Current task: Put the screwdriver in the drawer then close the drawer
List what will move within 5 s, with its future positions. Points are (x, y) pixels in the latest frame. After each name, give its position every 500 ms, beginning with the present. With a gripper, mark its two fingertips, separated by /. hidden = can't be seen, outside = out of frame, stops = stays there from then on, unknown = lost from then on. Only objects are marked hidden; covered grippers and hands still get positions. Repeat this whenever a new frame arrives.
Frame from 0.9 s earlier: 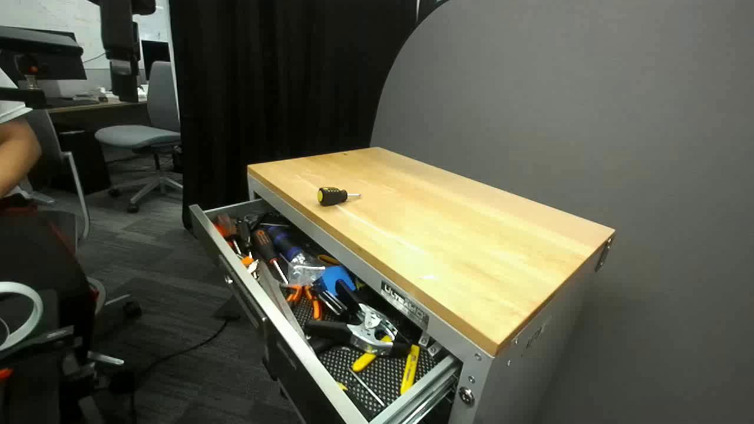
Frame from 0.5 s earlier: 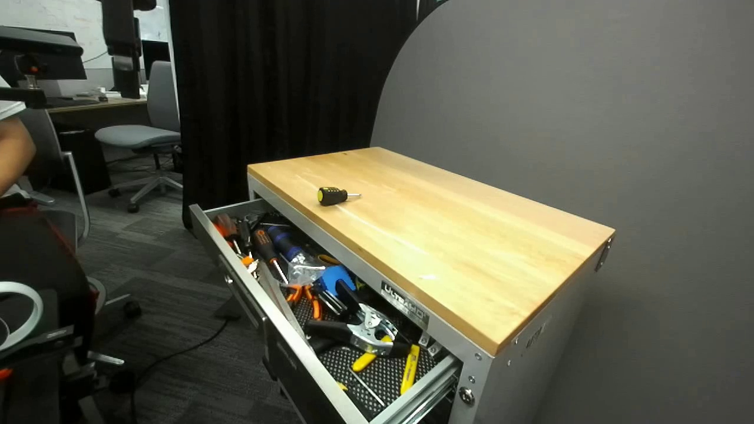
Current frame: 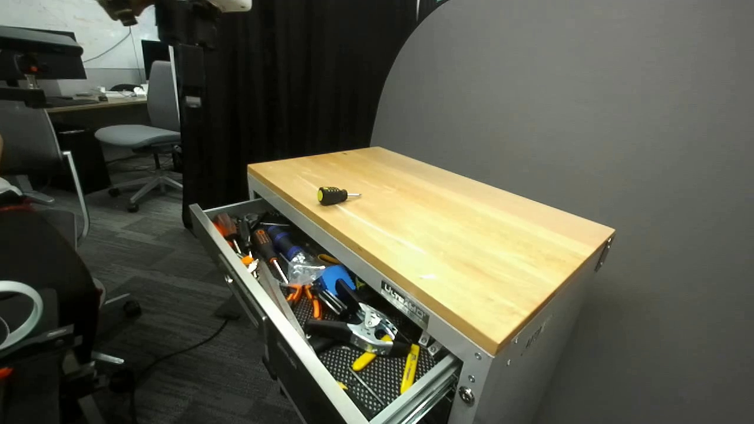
stubby black and yellow screwdriver: (337, 197) (337, 197) (337, 197) (338, 197) (338, 197) (336, 196) (322, 197) (277, 211) (265, 257) (268, 279) (266, 279)
gripper: (198, 125)/(195, 125) (292, 163)/(281, 160) (341, 184)/(326, 179) (339, 195)/(331, 191) (342, 201)/(334, 195) (329, 213)/(323, 207) (314, 211)/(311, 207) (271, 217)/(270, 216) (251, 230)/(257, 224) (229, 246)/(237, 237) (181, 276)/(185, 266)

